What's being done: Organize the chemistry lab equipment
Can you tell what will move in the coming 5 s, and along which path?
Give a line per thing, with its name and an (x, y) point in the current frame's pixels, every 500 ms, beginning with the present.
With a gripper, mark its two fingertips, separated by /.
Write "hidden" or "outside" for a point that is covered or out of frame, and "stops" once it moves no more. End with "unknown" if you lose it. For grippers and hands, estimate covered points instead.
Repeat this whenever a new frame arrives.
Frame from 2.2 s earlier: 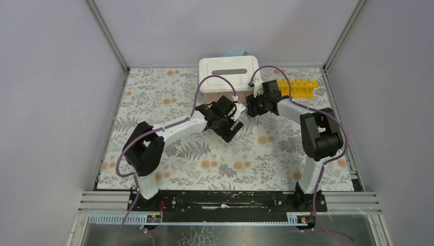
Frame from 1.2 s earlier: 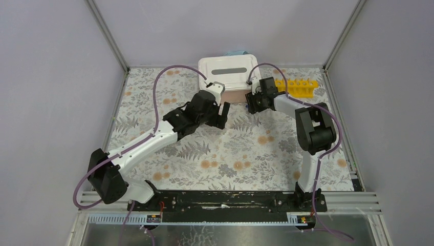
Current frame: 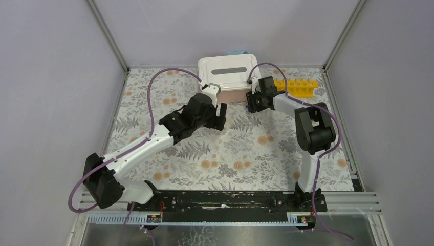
robot's right gripper: (250, 111)/(256, 109) (252, 117)/(259, 114) (254, 118)/(260, 116) (254, 117)/(259, 116) (253, 113)/(258, 112) (252, 113)/(256, 111) (251, 117)/(257, 115) (259, 81)/(259, 81) (259, 73)/(259, 73) (261, 70)/(261, 70) (255, 69)/(255, 69)

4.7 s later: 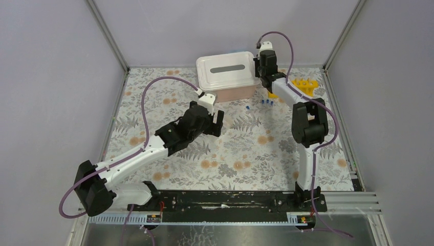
pink box with white lid: (227, 76) (217, 77) (209, 77) stops
robot's left gripper: (205, 118)/(222, 124) (205, 118)/(222, 124) (204, 119)/(222, 124) (205, 119)/(222, 124) (209, 117)/(226, 123) (207, 121)/(224, 126) (208, 121)/(225, 126) (207, 122)/(224, 128) (207, 123)/(225, 128) (210, 122)/(228, 125) (214, 115)/(229, 112)
robot's right gripper: (259, 69)/(259, 69) (249, 72)/(249, 72) (241, 75)/(241, 75) (254, 84)/(262, 82) (249, 116)/(258, 112) (247, 120)/(255, 116) (247, 115)/(254, 112) (250, 116)/(253, 114) (252, 116)/(253, 115) (253, 115)/(255, 114) (243, 122)/(244, 121)

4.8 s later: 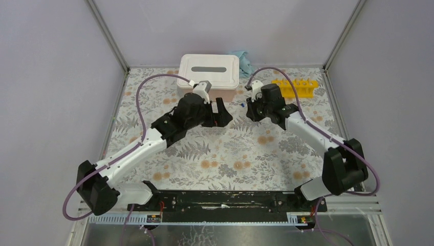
blue-capped test tube: (247, 109) (242, 119) (237, 128) (236, 130) (236, 131) (235, 131) (234, 130) hidden hidden hidden hidden
robot's left gripper: (215, 116)/(232, 117) (220, 122)/(233, 118) (228, 126)/(238, 121) (233, 130)/(238, 126) (234, 131)/(237, 129) (234, 131)/(236, 130) (233, 128)/(234, 127) (222, 119)/(224, 119) (209, 121)/(210, 121) (205, 125)/(207, 126) (207, 125)/(209, 126)
robot's right gripper: (248, 115)/(249, 114) (242, 125)/(243, 124) (239, 134)/(240, 133) (238, 136)/(240, 135) (238, 138)/(239, 136) (238, 138)/(239, 137) (236, 141)/(241, 136) (239, 138)/(245, 132) (246, 132)/(254, 127) stops

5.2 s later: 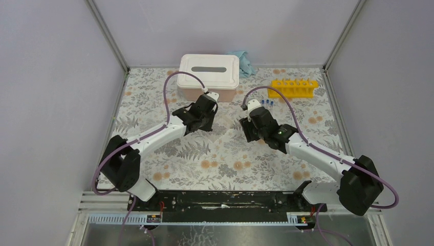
robot's left gripper: (208, 125)/(210, 125) (208, 125)/(209, 125) (207, 123)/(209, 124) (207, 125)/(208, 126) (205, 129)/(207, 129) (204, 131)/(206, 131) (203, 130)/(205, 131) (203, 132)/(206, 133) (199, 130)/(209, 133) (202, 112)/(214, 115) (201, 108)/(215, 110)
robot's right gripper: (246, 133)/(256, 128) (246, 132)/(256, 127) (246, 133)/(256, 127) (247, 132)/(256, 127) (246, 132)/(256, 127) (246, 132)/(256, 127) (246, 132)/(256, 127) (245, 133)/(255, 127) (244, 131)/(254, 126) (249, 118)/(260, 116) (258, 108)/(268, 107)

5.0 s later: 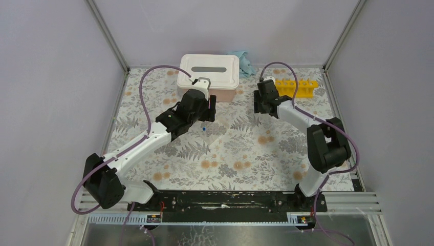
robot's left gripper: (201, 108)/(215, 111) (201, 106)/(215, 109) (201, 106)/(215, 109) (201, 106)/(215, 109) (202, 106)/(216, 109) (207, 103)/(222, 106) (213, 105)/(227, 108) (214, 107)/(227, 110) (211, 113)/(224, 117) (212, 117)/(225, 121) (209, 114)/(222, 118)
robot's right gripper: (258, 109)/(268, 108) (259, 104)/(265, 104) (261, 107)/(267, 107) (261, 110)/(265, 110) (261, 110)/(263, 110) (259, 112)/(261, 112) (256, 118)/(264, 118) (323, 102)/(326, 105) (326, 128)/(326, 131) (327, 122)/(327, 125) (321, 109)/(324, 114)

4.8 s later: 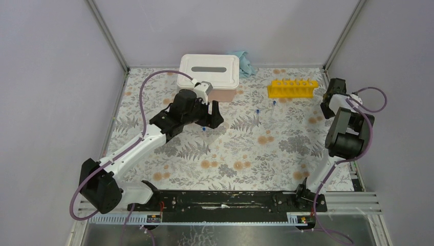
blue-capped test tube: (273, 108) (273, 108) (273, 108) (273, 108) (273, 108) (259, 112) (245, 115) (232, 121) (225, 131) stops
robot's left gripper: (210, 115)/(223, 119) (207, 114)/(221, 117) (204, 116)/(218, 118) (204, 117)/(219, 119) (204, 117)/(218, 119) (204, 111)/(219, 113) (210, 108)/(223, 108) (218, 118)/(229, 117) (220, 127)/(227, 125) (222, 128)/(226, 127) (224, 128)/(225, 128)
robot's right gripper: (326, 112)/(328, 117) (287, 102)/(293, 106) (272, 98)/(279, 100) (270, 105)/(277, 107) (272, 108)/(274, 108) (271, 112)/(271, 112) (248, 109)/(248, 109) (230, 124)/(230, 124) (226, 132)/(226, 132) stops

